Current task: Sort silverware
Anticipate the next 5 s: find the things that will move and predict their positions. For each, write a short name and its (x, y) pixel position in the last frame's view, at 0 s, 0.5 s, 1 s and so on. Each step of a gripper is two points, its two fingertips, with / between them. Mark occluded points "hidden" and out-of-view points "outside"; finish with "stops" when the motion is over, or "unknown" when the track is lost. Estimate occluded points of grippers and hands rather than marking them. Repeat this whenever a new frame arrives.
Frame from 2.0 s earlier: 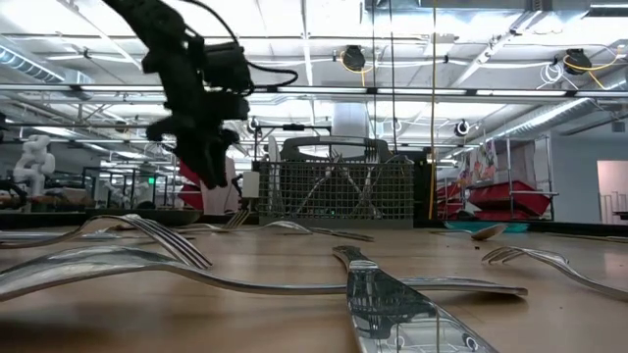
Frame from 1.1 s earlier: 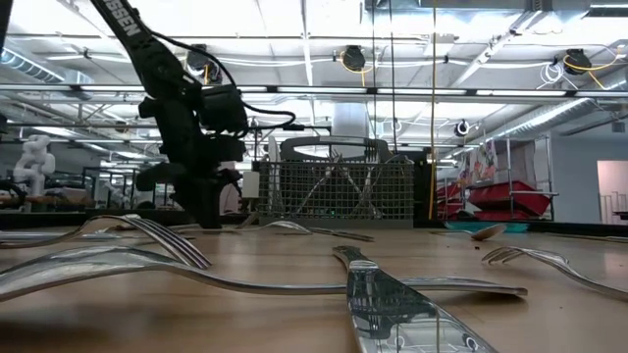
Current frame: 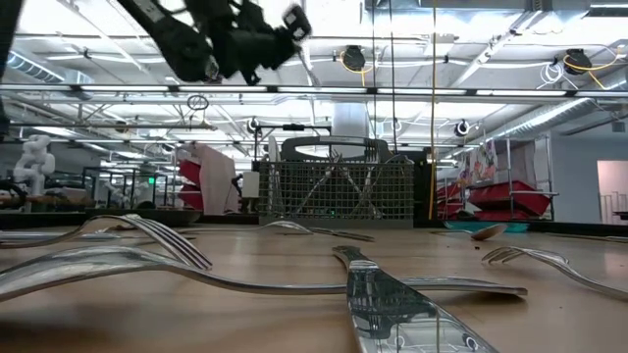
silver fork: (306, 61) (374, 86) (374, 102) (375, 118) (375, 135) (376, 151) (376, 167) (372, 180) stops
robot's left gripper: (301, 47)/(301, 47) (358, 70)/(358, 70) (362, 113)/(362, 113) (365, 89)/(365, 89) (357, 101)/(357, 101) (366, 129)/(366, 129) (364, 131)/(368, 131) (367, 119)/(374, 121) (371, 53)/(377, 55) outside (119, 27)/(118, 13)

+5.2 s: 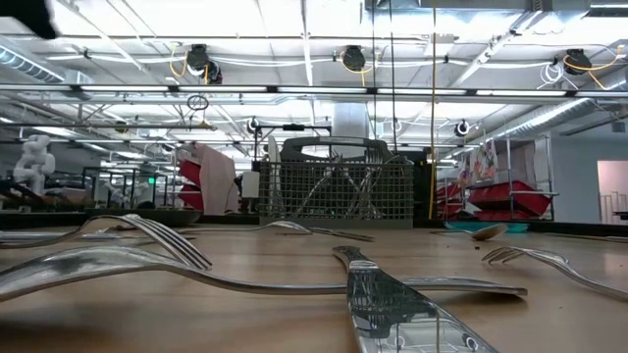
silver table knife: (25, 236) (25, 236) (25, 236) (25, 236) (25, 236) (25, 236) (25, 236) (22, 237) (20, 237) (10, 179) (123, 95)
silver fork: (93, 235) (93, 235) (93, 235) (93, 235) (93, 235) (93, 235) (93, 235) (103, 236) (116, 236) stops
robot's left gripper: (41, 42)/(38, 27) outside outside outside outside outside outside outside outside outside (160, 46)/(163, 42)

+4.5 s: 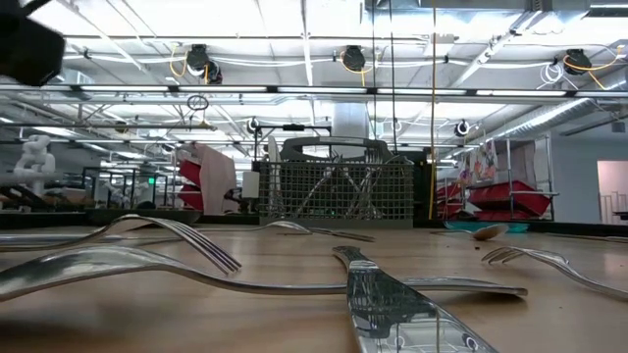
silver table knife: (10, 179) (123, 95) (208, 47) (264, 52) (293, 78) (288, 102) (277, 118) (276, 148) (279, 167) (283, 173) (285, 175)
robot's left gripper: outside (160, 46)/(163, 42) (222, 20)/(225, 19) (278, 23)/(280, 23) (299, 62)/(301, 61) (286, 79)/(288, 78) (276, 100)/(278, 99) (281, 130)/(282, 129) (283, 151)/(285, 149) (283, 150)/(292, 143) (287, 95)/(294, 85)

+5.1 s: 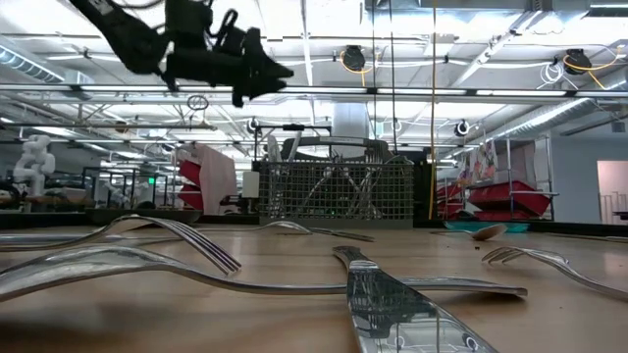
robot's left gripper: (289, 82)/(294, 72) (299, 144)/(304, 141) (310, 157)/(311, 156) (305, 162)/(305, 162) (351, 67)/(351, 67) outside (283, 142)/(283, 142) (305, 187)/(305, 187) (315, 193)/(315, 193) (326, 201)/(326, 201) (318, 207)/(318, 207)
robot's right gripper: outside outside outside/(443, 1) (413, 58)/(435, 67) (408, 61)/(431, 71) (457, 47)/(481, 58) (470, 47)/(493, 57) stops

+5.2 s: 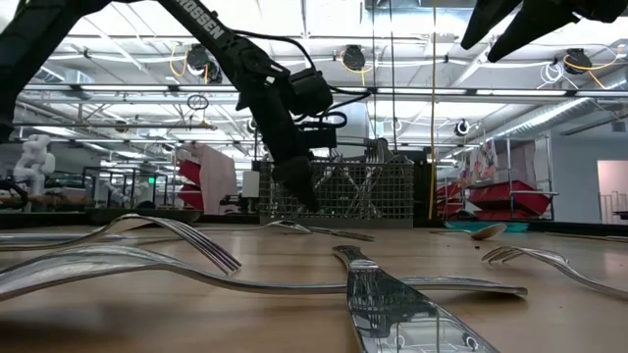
silver table knife: (339, 234) (339, 234) (339, 234) (339, 234) (339, 234) (339, 234) (343, 237) (354, 241) (363, 244) stops
robot's left gripper: (317, 208)/(317, 208) (352, 183)/(352, 183) (383, 183)/(383, 183) (398, 150)/(398, 150) (349, 161)/(349, 161) (339, 205)/(339, 205) (313, 235)/(313, 235) (333, 240)/(333, 240) stops
robot's right gripper: (466, 47)/(489, 58) (466, 45)/(489, 57) (465, 45)/(488, 56) (476, 50)/(498, 61) (474, 49)/(496, 60) (469, 46)/(491, 59) (467, 44)/(488, 57) (433, 56)/(459, 73) (366, 178)/(393, 184) (327, 181)/(368, 188) (334, 238)/(375, 234)

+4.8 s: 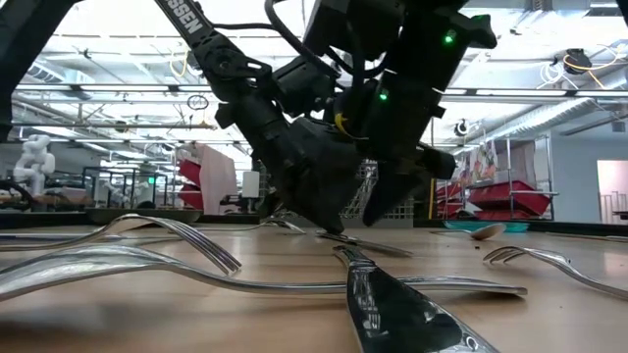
silver table knife: (364, 244) (362, 244) (350, 244) (341, 246) (333, 247) (327, 248) (326, 248) (329, 248) (347, 250) (363, 251) (368, 252)
silver table knife: (394, 306) (394, 306) (397, 306) (412, 307) (427, 308) (436, 309) stops
robot's left gripper: (334, 238)/(334, 238) (332, 239)/(332, 239) (331, 239)/(331, 239) (330, 239)/(330, 239) (323, 238)/(323, 238) (309, 236)/(309, 236) (310, 234)/(310, 234) (301, 237)/(301, 237) (287, 212)/(288, 211) (264, 191)/(263, 191) (271, 204)/(258, 202)
robot's right gripper: (327, 225)/(368, 224) (352, 245)/(394, 240) (337, 242)/(371, 243) (328, 251)/(358, 251) (321, 253)/(348, 254) (309, 241)/(342, 247) (290, 232)/(324, 236) (319, 257)/(339, 256) (354, 268)/(354, 268) (369, 273)/(369, 273) (368, 277)/(368, 277)

